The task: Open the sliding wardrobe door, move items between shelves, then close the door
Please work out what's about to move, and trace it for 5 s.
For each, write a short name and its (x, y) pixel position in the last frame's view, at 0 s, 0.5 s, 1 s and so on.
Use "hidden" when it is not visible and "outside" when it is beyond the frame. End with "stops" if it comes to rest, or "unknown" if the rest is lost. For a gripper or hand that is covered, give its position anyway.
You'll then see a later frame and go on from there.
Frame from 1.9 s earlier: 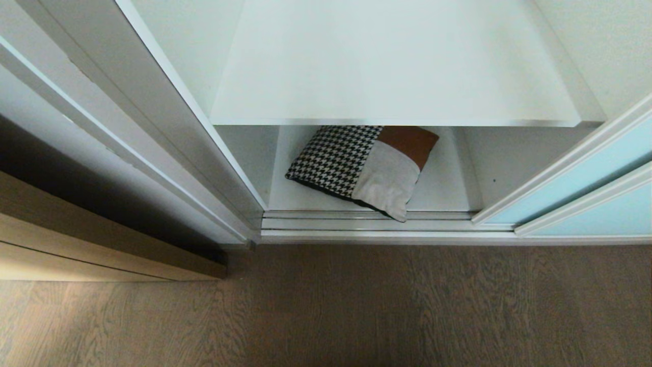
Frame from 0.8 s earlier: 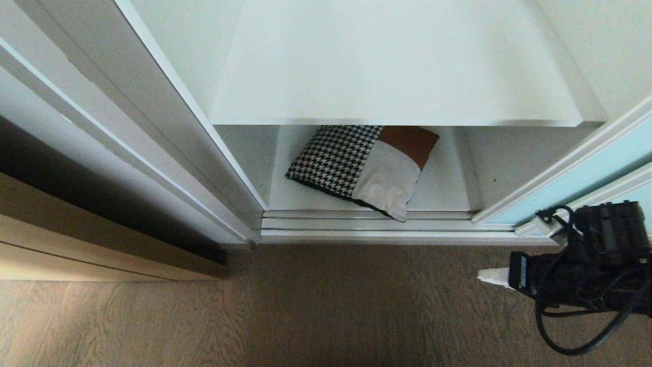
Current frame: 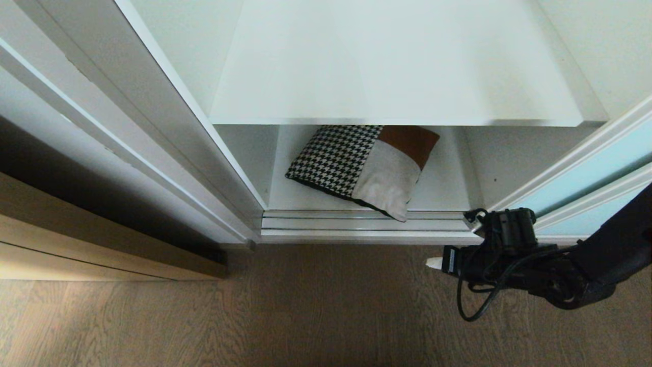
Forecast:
robot's right gripper: (440, 264) (429, 243) (415, 233) (405, 231) (400, 221) (400, 217) (412, 213) (413, 204) (412, 204) (404, 206) (403, 209)

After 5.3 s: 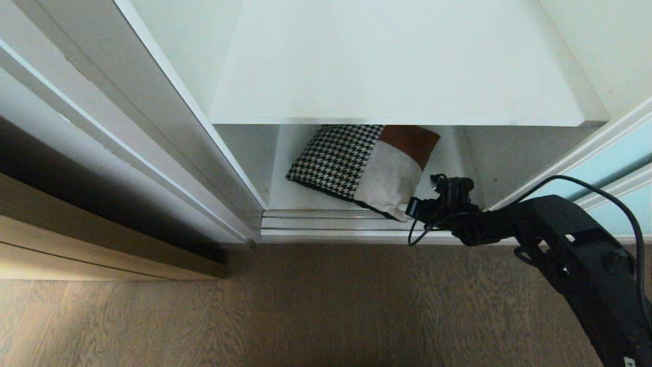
houndstooth patchwork cushion: (365, 162) (377, 171) (388, 179) (394, 184) stops
robot's left gripper: outside outside outside outside outside outside (63, 366) (195, 322) (274, 319) (303, 277) (297, 244)
robot's right gripper: (409, 208) (435, 214) (452, 225) (467, 229) (471, 235) (471, 235) (467, 235) stops

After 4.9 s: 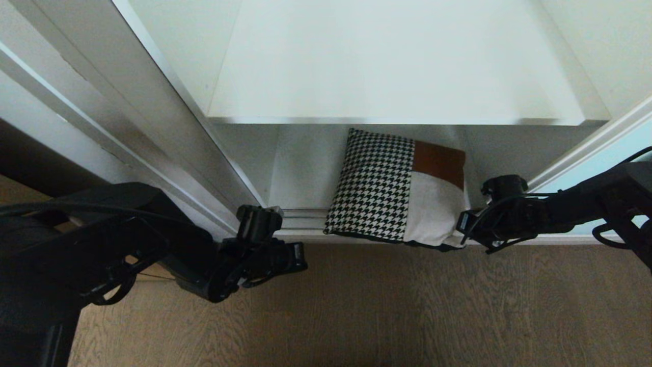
houndstooth patchwork cushion: (396, 189) (396, 188) (396, 188) (397, 188) (397, 188) (399, 190) (402, 193) (405, 197) (407, 198) stops
robot's left gripper: (298, 250) (305, 239) (320, 231) (327, 224) (334, 233) (337, 221) (338, 219) (340, 220) (345, 223) stops
robot's right gripper: (464, 234) (462, 231) (464, 233) (465, 233) (464, 235) (468, 234) (473, 242) (473, 244) (472, 248) stops

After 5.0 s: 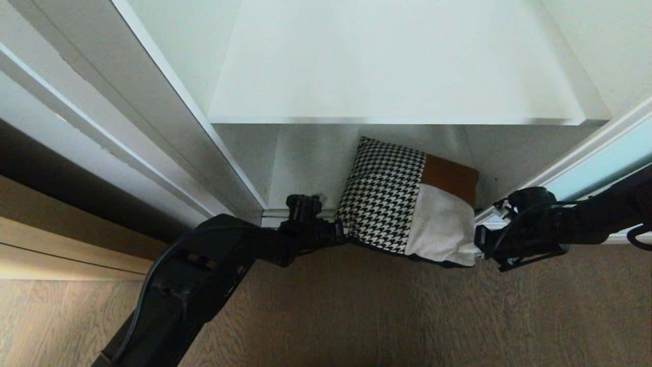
houndstooth patchwork cushion: (410, 202) (410, 200) (410, 199) (415, 207) (425, 224) (439, 241) (453, 256) (467, 271) (474, 288) (477, 304) (475, 306)
robot's left gripper: (343, 227) (341, 221) (343, 203) (353, 199) (347, 202) (331, 201) (300, 220) (320, 247) (332, 246) (330, 262) (328, 263)
robot's right gripper: (471, 251) (472, 247) (479, 233) (491, 222) (514, 220) (555, 222) (608, 233) (636, 250) (639, 276) (634, 292) (634, 295)

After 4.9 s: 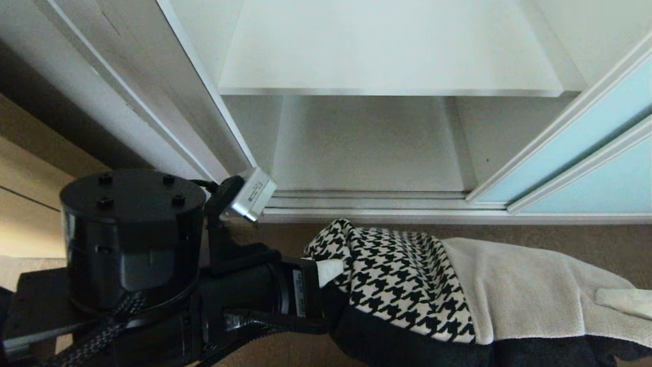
houndstooth patchwork cushion: (476, 307) (472, 303) (471, 308) (471, 314) (471, 319) (471, 324) (472, 329) (472, 334) (472, 335) (471, 335) (468, 320)
robot's left gripper: (329, 263) (321, 257) (320, 257) (318, 253) (318, 250) (319, 252) (319, 256) (317, 259) (315, 259) (315, 262) (315, 254)
robot's right gripper: (634, 295) (649, 295) (650, 301) (648, 311) (648, 311) (646, 312) (644, 313) (641, 316) (641, 315) (640, 312) (638, 295)

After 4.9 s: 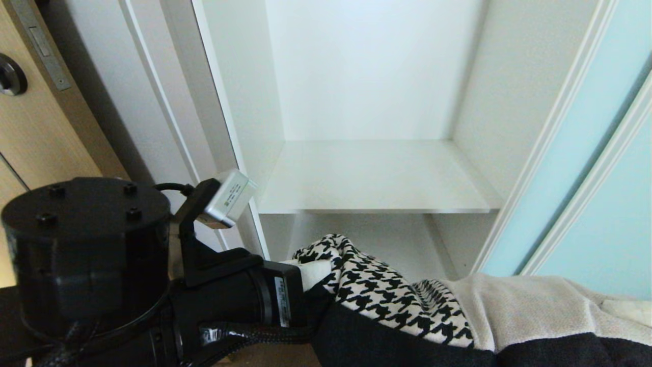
houndstooth patchwork cushion: (469, 332) (467, 285) (435, 199) (402, 129) (374, 137) (369, 145) (377, 155) (376, 167) (371, 171) stops
robot's left gripper: (315, 263) (318, 208) (301, 115) (286, 54) (290, 73) (297, 91) (310, 136) (313, 178) (299, 176) (297, 184) (300, 187)
robot's right gripper: (639, 305) (635, 228) (606, 102) (549, 39) (481, 70) (460, 91) (465, 125) (461, 150) (450, 169) (443, 176) (441, 179)

